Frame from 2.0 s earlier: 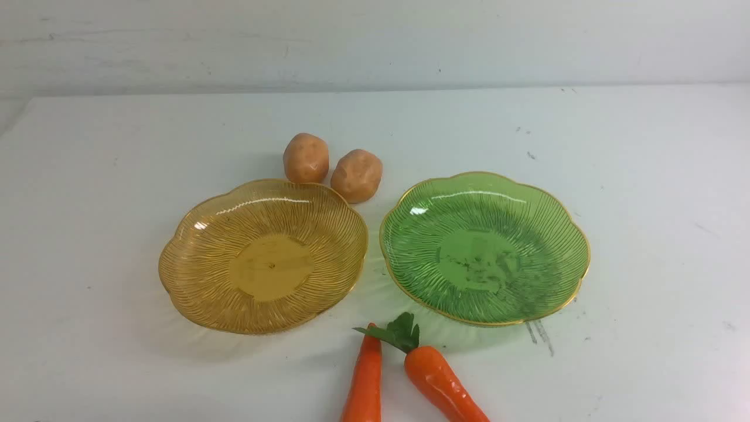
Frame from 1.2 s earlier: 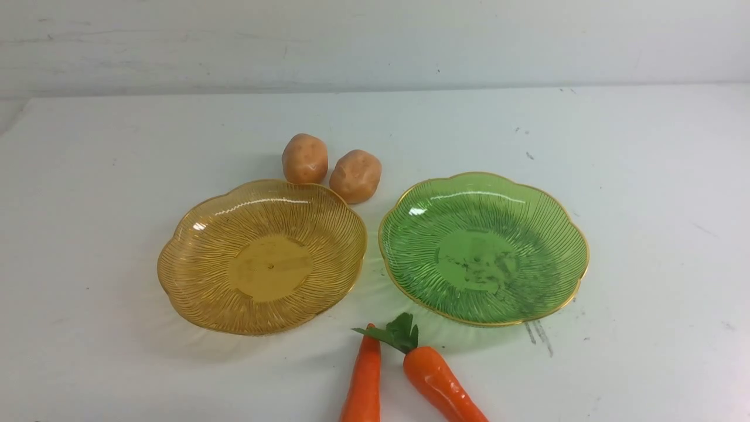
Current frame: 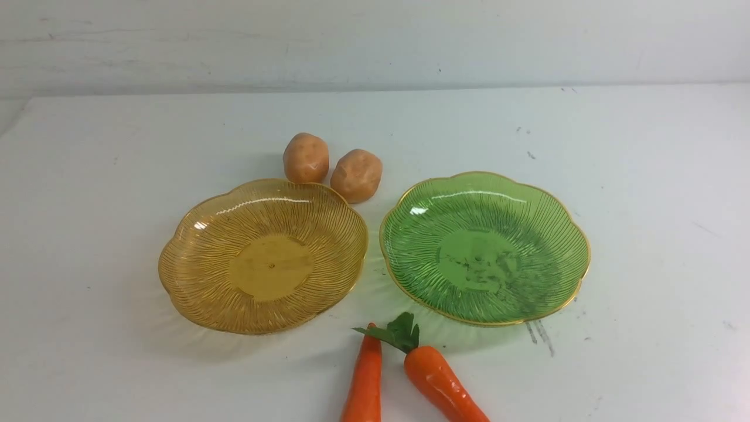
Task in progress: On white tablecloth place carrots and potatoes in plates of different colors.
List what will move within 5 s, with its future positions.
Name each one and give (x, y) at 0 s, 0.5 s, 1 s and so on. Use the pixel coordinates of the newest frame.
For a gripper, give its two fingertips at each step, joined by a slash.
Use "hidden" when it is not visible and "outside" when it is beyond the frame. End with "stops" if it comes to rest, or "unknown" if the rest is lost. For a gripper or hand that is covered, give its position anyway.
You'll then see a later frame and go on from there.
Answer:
long orange carrot with leaves: (437, 379) (437, 379) (437, 379) (437, 379) (451, 376) (500, 226) (496, 223) (484, 252) (485, 252) (490, 252) (494, 252)
short orange carrot with leaves: (364, 389) (364, 389) (364, 389) (364, 389) (364, 389) (364, 389) (364, 389) (364, 390) (371, 380) (409, 322) (441, 277)
robot's left gripper: (40, 314)/(40, 314) (131, 380)/(131, 380) (194, 374)/(194, 374) (195, 376)/(195, 376) (192, 375)/(192, 375) (254, 387)/(254, 387) (349, 406)/(359, 411) (344, 421)/outside (429, 250)/(456, 256) (410, 238)/(463, 246) (321, 113)/(322, 113)
robot's right gripper: outside (714, 371)/(714, 371) (588, 406)/(589, 406) outside/(513, 417) outside (518, 231)/(541, 228) (522, 271)/(568, 261) (675, 134)/(675, 134) outside outside outside

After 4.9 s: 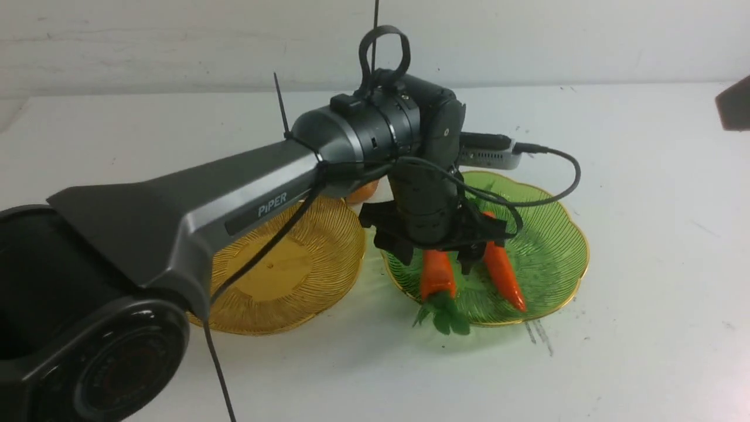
short orange carrot with leaves: (439, 275) (446, 282) (446, 277) (445, 268) (447, 258) stops
brown potato: (356, 176) (356, 176) hidden hidden (356, 176) (356, 176) (356, 176) (359, 172) (350, 136) (335, 83) (266, 200)
robot's left gripper: (325, 111)/(327, 111) (413, 190)/(413, 190) (446, 301)/(446, 301) (435, 280)/(435, 280) (396, 150)/(396, 150) (342, 123)/(353, 126) (345, 151)/(384, 167) (351, 154)/(387, 169) (347, 156)/(372, 167) (327, 52)/(358, 62) (238, 206)/(270, 213)
robot's right gripper: outside outside outside outside outside outside outside outside outside (732, 211)/(732, 211) (731, 211)/(731, 211)

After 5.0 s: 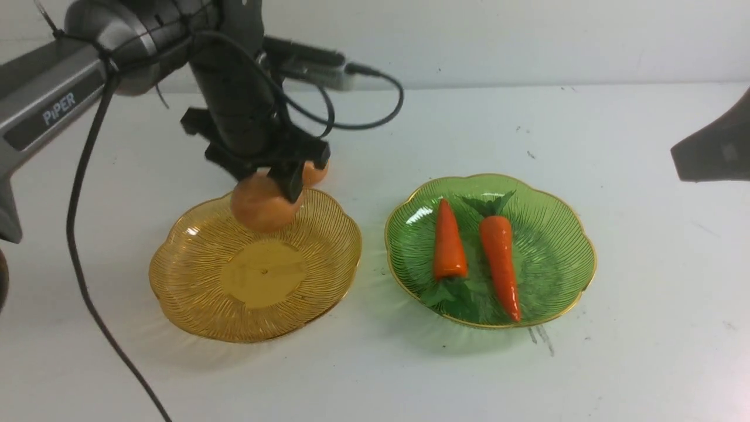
brown potato: (266, 200) (204, 239) (218, 261) (210, 260) stops
brown potato: (306, 159) (306, 159) (306, 159) (306, 159) (305, 159) (297, 160) (268, 169) (263, 199) (278, 243) (272, 253) (272, 253)
robot's left gripper: (238, 206)/(270, 213) (189, 227)/(227, 229) (188, 202)/(244, 204) (287, 109)/(303, 109) (288, 158)/(320, 159) (242, 72)/(278, 77) (246, 227)/(279, 235) (252, 233)/(305, 247) (222, 133)/(222, 133) (38, 268)/(38, 268) (33, 287)/(33, 287)
robot's right gripper: (731, 211)/(731, 211) (731, 211)/(731, 211) (731, 211)/(731, 211) (731, 211)/(731, 211) (731, 211)/(731, 211) (731, 211)/(731, 211) (720, 214)/(720, 214) (726, 213)/(726, 213) outside outside outside

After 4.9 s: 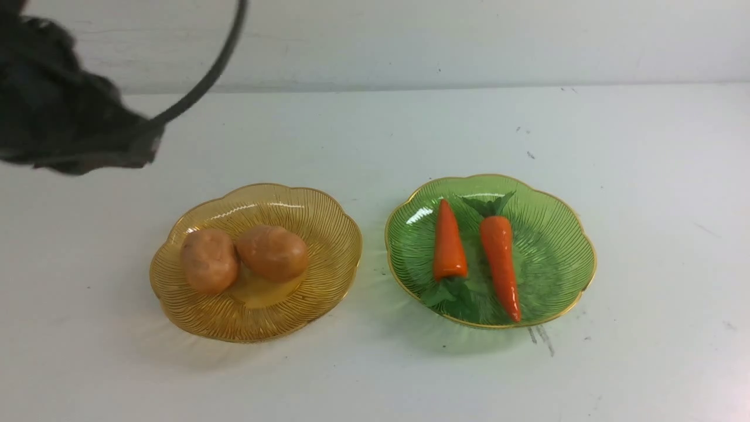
robot's left gripper: (33, 287)/(33, 287) (33, 288)/(33, 288) outside outside stops

